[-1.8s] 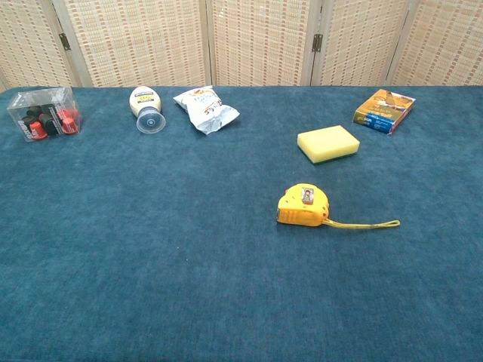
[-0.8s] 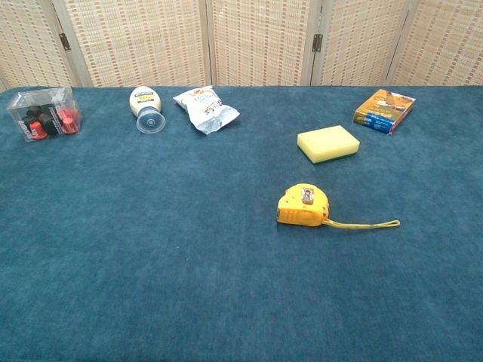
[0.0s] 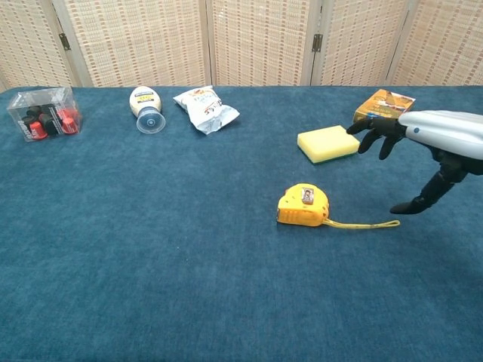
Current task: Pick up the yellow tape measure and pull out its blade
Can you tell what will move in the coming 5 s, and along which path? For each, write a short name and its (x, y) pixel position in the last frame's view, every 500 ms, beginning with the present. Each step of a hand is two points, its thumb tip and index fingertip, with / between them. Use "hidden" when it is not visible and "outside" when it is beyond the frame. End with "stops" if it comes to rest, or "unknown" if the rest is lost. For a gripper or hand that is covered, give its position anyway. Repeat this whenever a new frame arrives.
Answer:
yellow tape measure: (303, 206) (303, 206) (303, 204) (303, 203) (303, 202) (304, 203) (299, 192) (258, 149) (217, 120) (186, 114) (171, 117)
left robot hand: outside outside outside outside outside outside outside outside (63, 105)/(74, 20) (119, 107)/(121, 34) (143, 108)/(138, 41)
right robot hand: (392, 210)/(348, 131) (334, 219)/(300, 160) (310, 219)/(280, 165) (310, 219)/(283, 173) (310, 220)/(285, 181) (310, 222)/(288, 188) (304, 213)/(285, 177) (264, 170)/(246, 133) (222, 140)/(207, 102) (190, 133)/(181, 96) (173, 135)/(169, 98)

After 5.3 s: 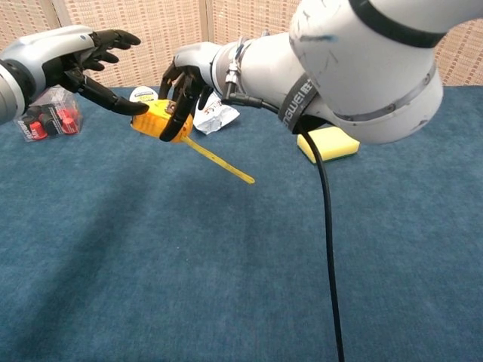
yellow tape measure: (162, 121) (158, 121) (157, 120) (159, 118) (163, 117) (166, 113) (171, 109) (177, 103) (199, 94) (238, 84) (286, 85)
left robot hand: (147, 109)/(140, 42) (142, 113)/(135, 47) (140, 115)/(133, 52) (133, 112)/(126, 52) (121, 105)/(118, 50) (114, 97)/(119, 67) (110, 90)/(119, 90) (105, 84)/(112, 85) (90, 77)/(96, 80) (68, 77)/(74, 80) (45, 83)/(52, 85)
right robot hand: (163, 138)/(162, 102) (158, 139)/(158, 102) (157, 138)/(157, 102) (160, 136)/(159, 100) (164, 135)/(163, 99) (168, 131)/(166, 96) (173, 126)/(170, 91) (180, 120)/(177, 84) (203, 111)/(196, 75) (244, 102)/(233, 66) (293, 103)/(277, 67)

